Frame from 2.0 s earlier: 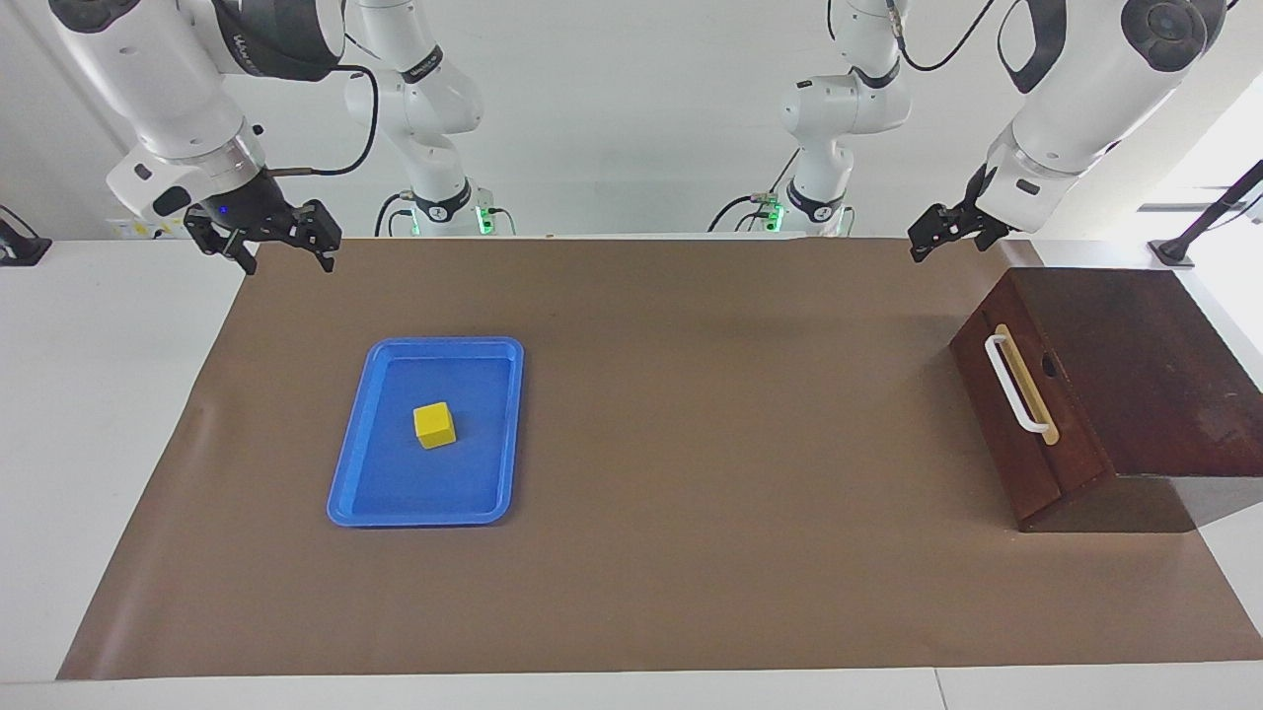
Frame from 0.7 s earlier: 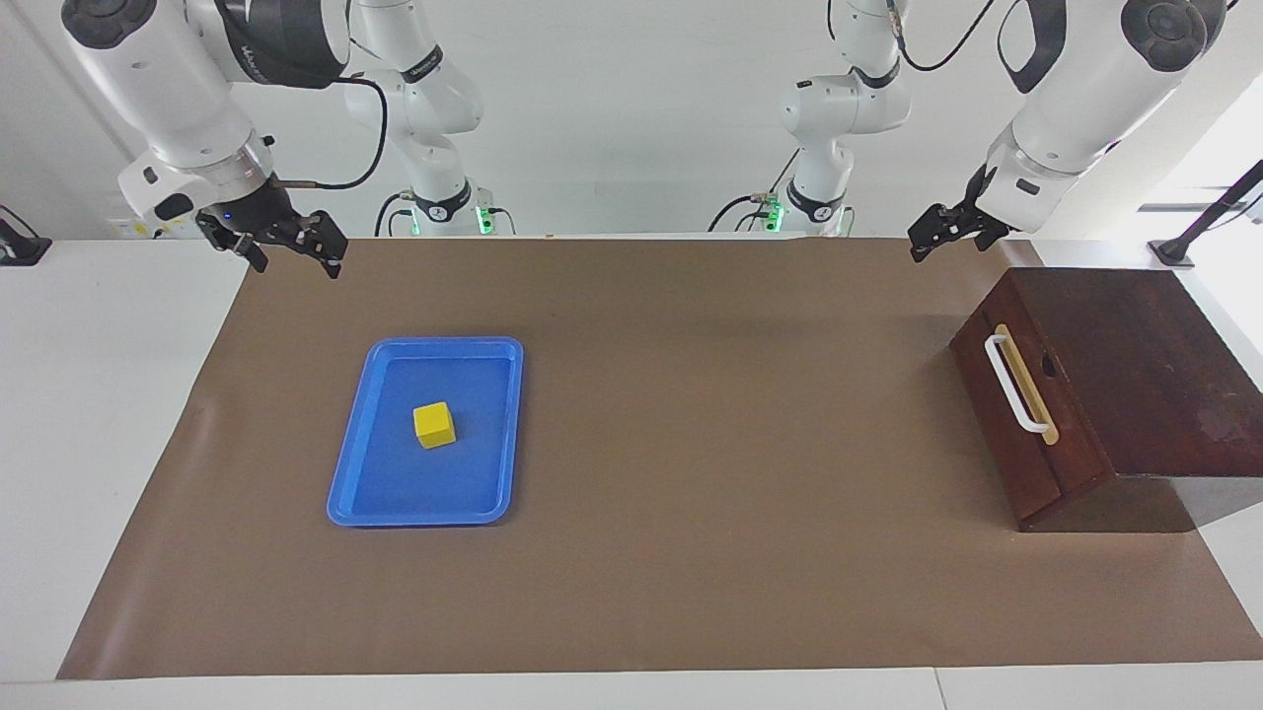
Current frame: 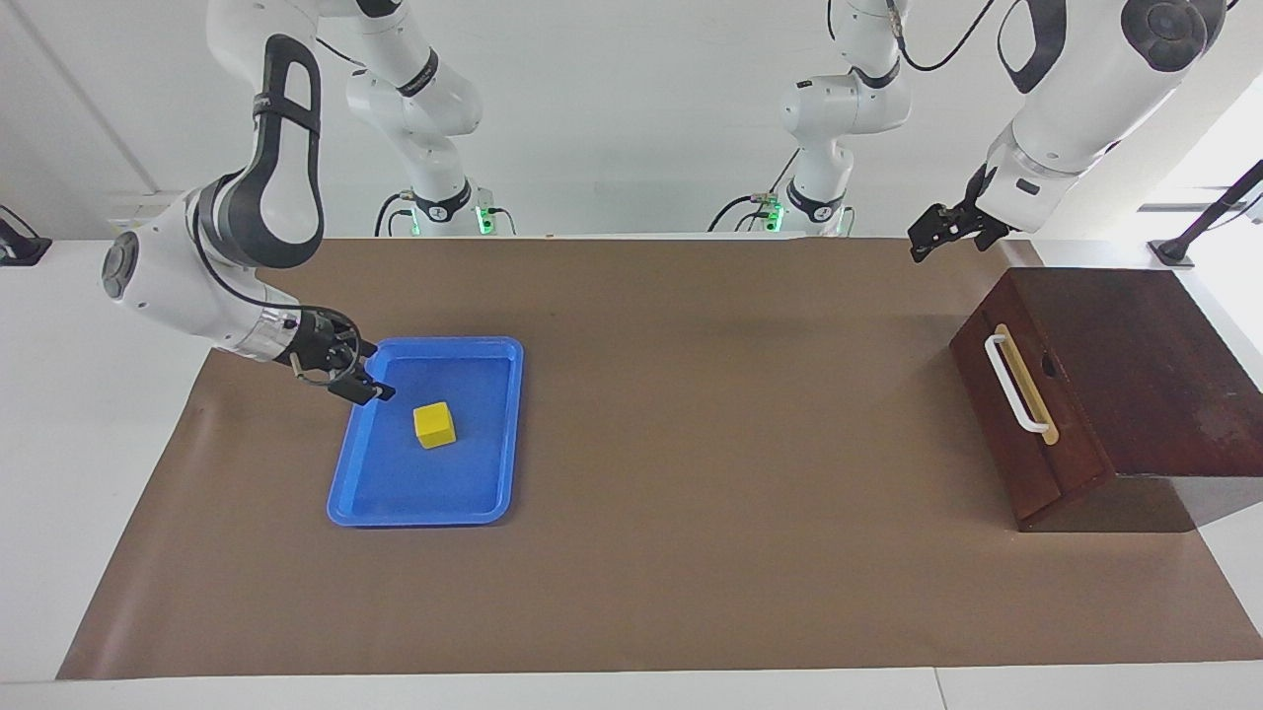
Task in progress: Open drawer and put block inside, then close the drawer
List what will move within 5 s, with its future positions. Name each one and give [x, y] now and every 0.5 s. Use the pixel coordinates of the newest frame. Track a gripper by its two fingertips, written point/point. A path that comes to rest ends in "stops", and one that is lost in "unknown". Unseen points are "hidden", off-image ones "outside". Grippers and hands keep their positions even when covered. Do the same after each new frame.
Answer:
yellow block: [434, 424] [434, 424] [434, 424] [434, 424] [434, 424] [438, 421] [452, 419] [535, 392] [601, 373] stops
wooden drawer with white handle: [1117, 389] [1117, 389] [1117, 389] [1117, 389] [1117, 389] [1117, 389] [1117, 389] [1117, 389] [1108, 389] [1033, 389] [985, 389]
robot's left gripper: [919, 256]/[978, 244] [919, 256]/[978, 244] [919, 256]/[978, 244] [919, 256]/[978, 244] [919, 256]/[978, 244] [923, 264]/[982, 253] [945, 353]/[1010, 340] [954, 404]/[1018, 395] [951, 408]/[1015, 400] [835, 412]/[894, 402] [826, 394]/[883, 379]
robot's right gripper: [374, 354]/[391, 394] [396, 389]/[407, 434] [408, 397]/[417, 444] [415, 398]/[426, 443] [419, 399]/[430, 445] [426, 411]/[433, 437] [431, 412]/[438, 440] [544, 370]/[553, 401] [592, 360]/[599, 392] stops

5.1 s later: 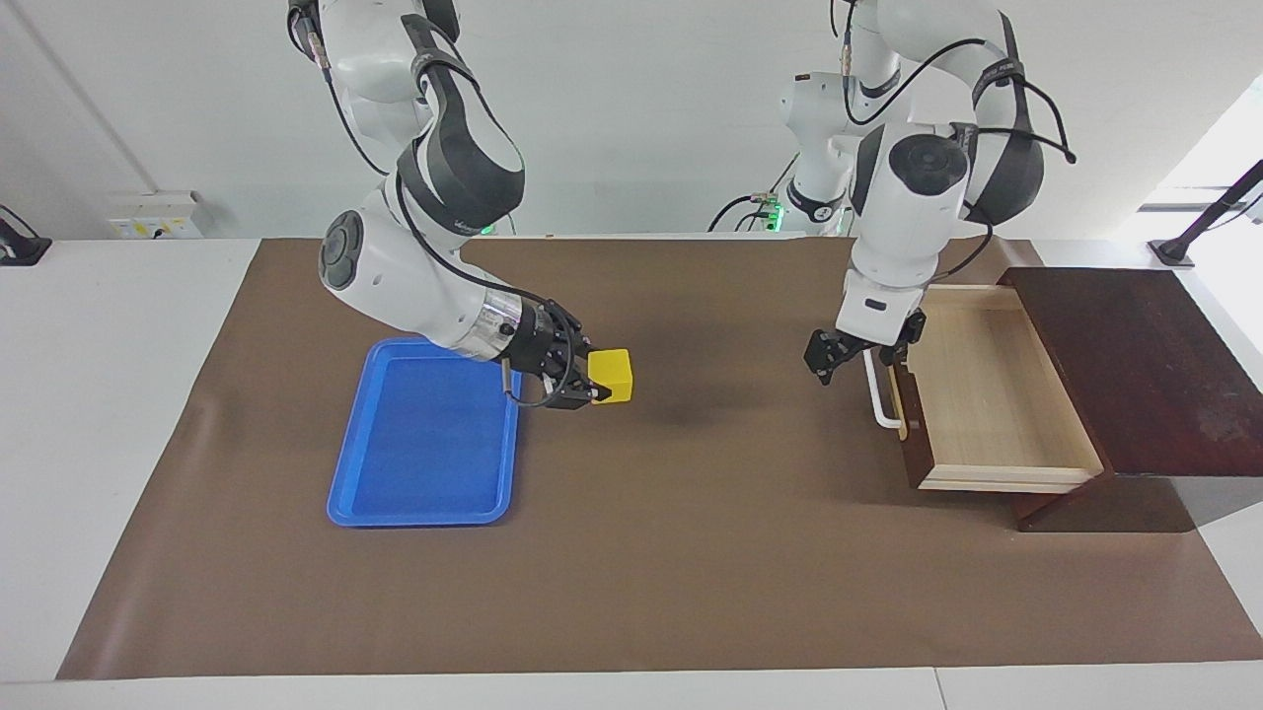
yellow block: [610, 375] [628, 374] [660, 367] [667, 365] [667, 365] [669, 365] [713, 361] [877, 346] [950, 356] [970, 370] [967, 381]
robot's left gripper: [826, 381]/[883, 363] [797, 382]/[809, 335] [730, 377]/[713, 326] [705, 401]/[682, 350] [680, 391]/[668, 359] [680, 390]/[668, 360] [704, 386]/[694, 356] [889, 366]/[875, 334] [965, 381]/[952, 350] [997, 391]/[983, 364] [985, 383]/[968, 333]
robot's right gripper: [599, 361]/[605, 394] [617, 360]/[623, 392] [650, 352]/[656, 384] [657, 349]/[663, 381] [657, 349]/[663, 381] [656, 350]/[663, 381] [647, 337]/[654, 394] [624, 341]/[628, 398] [493, 338]/[512, 386] [362, 317]/[416, 338] [275, 282]/[348, 285]

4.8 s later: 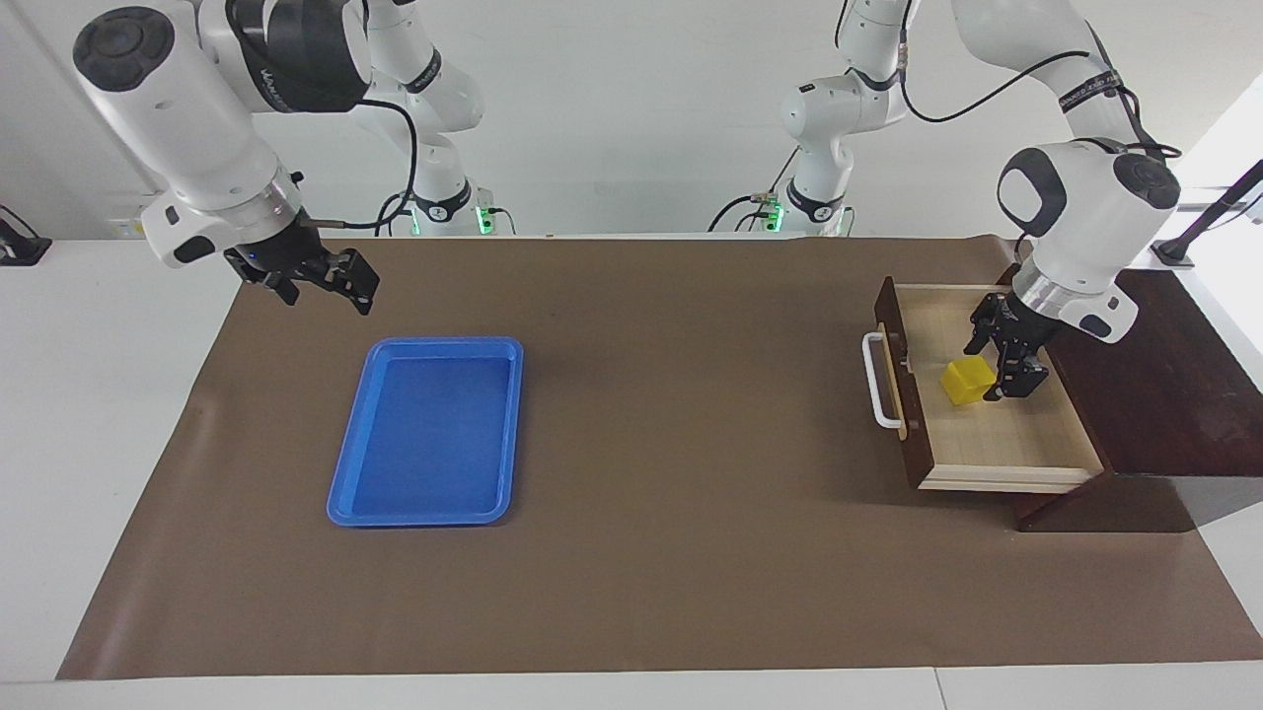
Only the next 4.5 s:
yellow block: [967, 381] [967, 381] [995, 382] hidden hidden hidden hidden hidden hidden hidden
wooden drawer with white handle: [985, 389] [985, 389] [1016, 389] [1083, 389] [1117, 389] stops
robot's left gripper: [992, 396]/[974, 356] [909, 378]/[898, 327] [915, 400]/[901, 351] [1029, 397]/[1007, 347] [1047, 395]/[1028, 345] [1040, 370]/[1038, 320] [964, 299]/[1008, 270] [931, 286]/[989, 272] [929, 276]/[989, 267] [928, 275]/[989, 266]
robot's right gripper: [298, 299]/[366, 309] [278, 257]/[350, 258] [263, 273]/[334, 275] stops

